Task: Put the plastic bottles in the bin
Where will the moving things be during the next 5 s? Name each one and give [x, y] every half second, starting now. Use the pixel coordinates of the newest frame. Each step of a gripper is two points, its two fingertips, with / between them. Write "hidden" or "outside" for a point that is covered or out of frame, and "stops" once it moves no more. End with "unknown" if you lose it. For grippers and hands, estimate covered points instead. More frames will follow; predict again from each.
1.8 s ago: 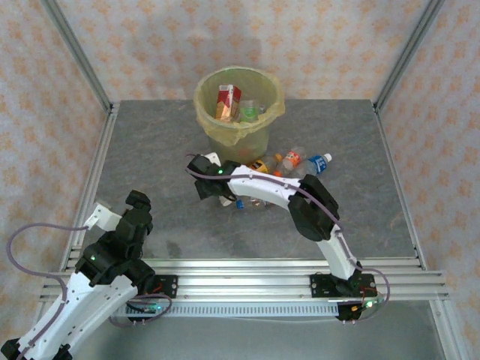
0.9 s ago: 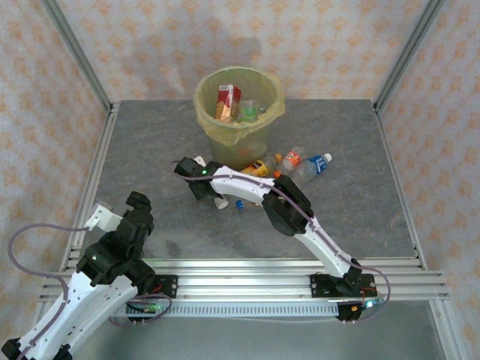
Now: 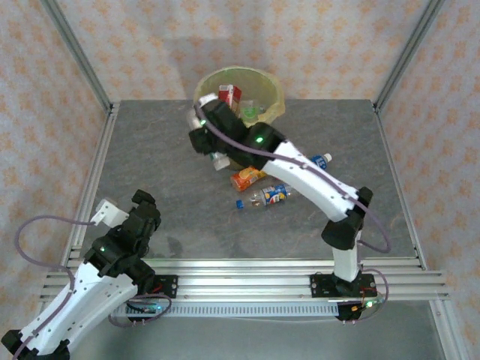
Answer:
clear bottle with white-green label: [208, 139] [231, 93] [248, 103] [249, 105] [249, 107] [250, 109] [255, 112] [258, 113] stops
robot's left gripper: [121, 218]/[138, 194] [125, 212]/[144, 189] [128, 211]/[147, 188] [128, 210]/[148, 187] [129, 209]/[148, 187] [129, 209]/[148, 187] [127, 209]/[146, 186] [126, 209]/[146, 186] [133, 196]/[158, 178] [165, 180]/[193, 173] [180, 177]/[208, 173]
robot's right gripper: [197, 136]/[213, 129] [222, 81]/[241, 78] [240, 78]/[256, 76] [238, 86]/[255, 84] [238, 83]/[258, 80] [243, 84]/[260, 82] [255, 87]/[271, 86] [250, 89]/[266, 88] [249, 74]/[278, 74] [295, 102]/[330, 106] [320, 154]/[349, 167]

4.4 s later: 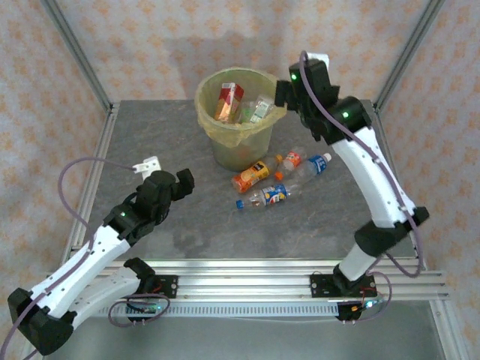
Pepsi bottle with blue cap: [269, 196] [269, 196] [269, 196] [269, 196] [269, 196] [269, 196] [269, 196] [269, 194] [269, 186] [269, 179] [271, 149]
robot's left gripper: [157, 182]/[184, 172] [178, 179]/[206, 174] [179, 175]/[207, 170] [176, 174]/[204, 167] [177, 175]/[205, 168] [177, 175]/[205, 169] [177, 175]/[205, 169] [176, 175]/[204, 169] [175, 175]/[203, 168] [171, 176]/[200, 169] [168, 173]/[196, 165]
robot's right gripper: [286, 88]/[322, 90] [317, 147]/[348, 158] [317, 160]/[340, 176] [312, 166]/[333, 181] [310, 165]/[330, 179] [309, 165]/[329, 182] [288, 175]/[307, 194] [283, 181]/[298, 197] [285, 187]/[297, 199] [288, 181]/[300, 191] [289, 126]/[307, 132]

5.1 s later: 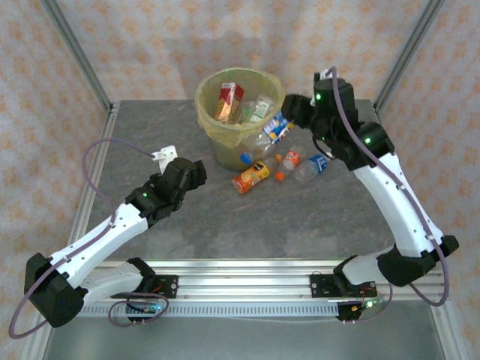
Pepsi bottle with blue cap: [272, 133] [255, 92] [248, 95] [248, 99] [248, 99] [244, 97] stops
robot's left gripper: [168, 173]/[196, 165] [168, 173]/[196, 165] [168, 173]/[196, 165] [169, 174]/[197, 165] [169, 174]/[197, 166] [169, 174]/[197, 166] [169, 174]/[197, 166] [169, 174]/[197, 165] [169, 174]/[197, 165] [184, 171]/[214, 172] [234, 167]/[254, 178]
robot's right gripper: [290, 102]/[309, 106] [264, 53]/[284, 53] [251, 65]/[269, 61] [250, 70]/[267, 67] [247, 73]/[274, 70] [250, 65]/[275, 64] [248, 59]/[268, 60] [250, 62]/[264, 63] [249, 60]/[268, 61] [291, 55]/[322, 63] [335, 122]/[365, 137]

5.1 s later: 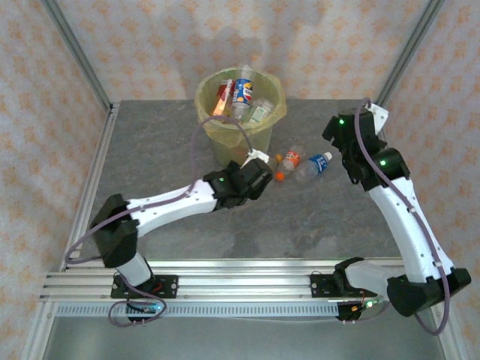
orange juice bottle: [256, 174] [256, 174] [256, 174] [258, 175] [259, 177] [265, 176] [259, 147] [236, 87] [234, 68] [228, 73] [226, 80]
robot's left gripper: [238, 167]/[258, 179] [249, 171]/[264, 183] [243, 169]/[258, 182] [243, 175]/[258, 188] [244, 175]/[257, 186] [246, 183]/[257, 192] [247, 165]/[263, 174] [216, 105]/[236, 107] [216, 86]/[234, 90] [211, 87]/[229, 91] [210, 96]/[230, 101]
robot's right gripper: [338, 125]/[369, 140] [345, 136]/[375, 153] [349, 139]/[378, 157] [348, 142]/[377, 159] [348, 143]/[377, 161] [347, 145]/[375, 163] [346, 147]/[375, 165] [342, 148]/[371, 166] [339, 149]/[366, 166] stops

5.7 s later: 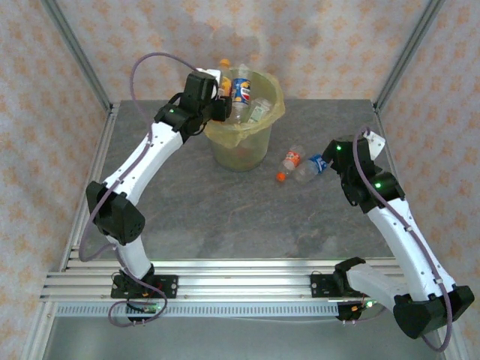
orange juice bottle: [223, 90] [225, 92] [227, 98] [227, 102] stops
blue-label water bottle with white cap: [312, 167] [312, 167] [312, 167] [312, 167] [312, 167] [312, 167] [312, 167] [312, 167] [313, 167] [322, 151] [331, 135]
robot's left gripper: [210, 100]/[225, 102] [220, 102]/[235, 102] [211, 104]/[238, 102] [201, 75]/[225, 70] [217, 82]/[231, 80] [211, 90]/[225, 88] [201, 81]/[223, 76] [160, 107]/[193, 97] [133, 128]/[165, 113] [134, 129]/[165, 113] [145, 129]/[176, 115]
robot's right gripper: [337, 149]/[364, 165] [336, 149]/[364, 166] [336, 149]/[364, 165] [336, 149]/[363, 166] [336, 149]/[363, 166] [329, 154]/[356, 170] [322, 157]/[346, 172] [314, 160]/[336, 175] [311, 160]/[330, 174] [314, 166]/[329, 177] [324, 144]/[337, 152]

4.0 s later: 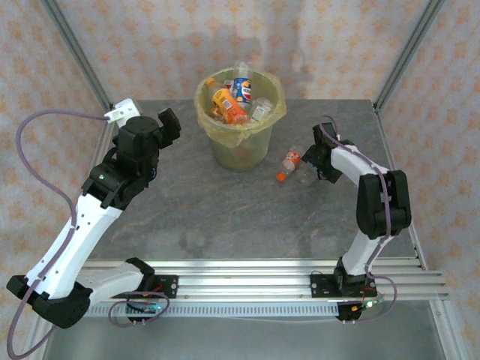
blue-label water bottle with white cap: [313, 167] [322, 151] [331, 135] [313, 99] [287, 57] [273, 62] [264, 77] [266, 86] stops
robot's left gripper: [133, 128]/[164, 113] [134, 129]/[165, 113] [145, 129]/[176, 115] [172, 119]/[197, 110] [185, 116]/[202, 110] [191, 110]/[196, 108] [195, 102]/[197, 102] stops
robot's right gripper: [311, 160]/[330, 174] [314, 166]/[329, 177] [325, 143]/[338, 151] [314, 83]/[328, 89] [278, 61]/[292, 64] [257, 60]/[271, 62] [259, 82]/[274, 83] [259, 87]/[282, 89] [259, 85]/[282, 87] [267, 86]/[279, 88] [268, 88]/[278, 89]

